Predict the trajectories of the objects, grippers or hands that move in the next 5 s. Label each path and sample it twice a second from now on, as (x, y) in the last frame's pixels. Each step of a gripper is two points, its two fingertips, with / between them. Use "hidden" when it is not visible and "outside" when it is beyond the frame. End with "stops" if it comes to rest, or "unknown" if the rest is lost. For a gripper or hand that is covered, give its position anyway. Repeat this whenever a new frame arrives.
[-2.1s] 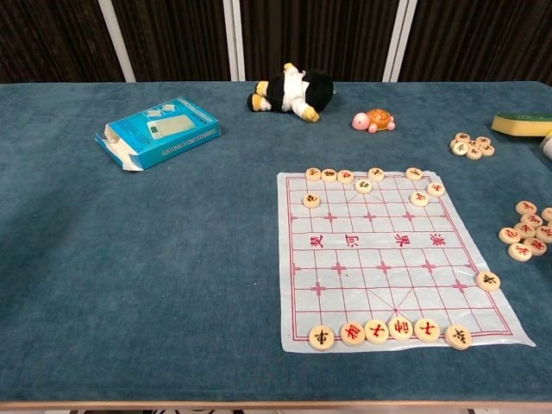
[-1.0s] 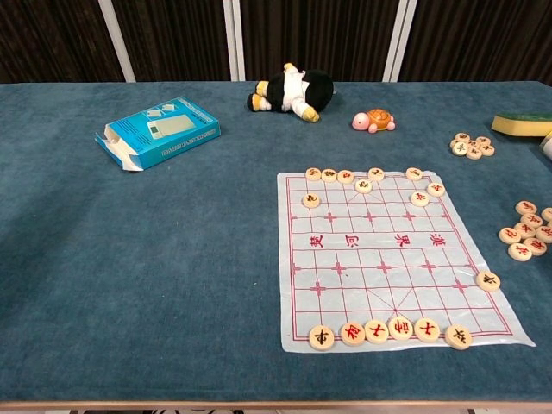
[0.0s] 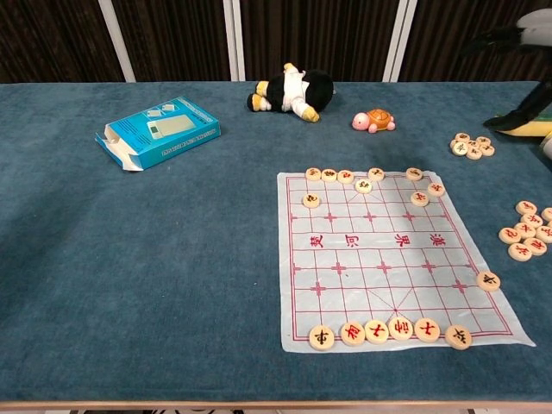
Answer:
right gripper: (485, 124)/(461, 53) (373, 173)/(362, 123) (350, 182)/(346, 146) (342, 182)/(340, 154) (344, 183)/(343, 160) (346, 186)/(346, 165) (347, 187)/(348, 168) (348, 188)/(348, 170) (348, 188)/(348, 171) (346, 185)/(347, 172) (346, 176)/(346, 164)

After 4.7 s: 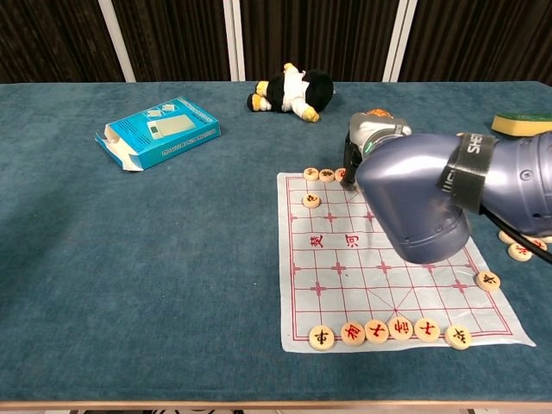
round wooden chess piece with red character: (342, 175) (342, 163) (328, 160) (321, 163) (313, 166) stops
right gripper: (345, 184)/(346, 172) (346, 172)/(347, 160) (330, 169)/(332, 156) (323, 173)/(325, 160) (316, 176)/(317, 163) (310, 179)/(311, 166) (311, 179)/(313, 166) (313, 179)/(314, 166) (313, 180)/(315, 165) (310, 179)/(313, 155) (311, 132)/(304, 79)

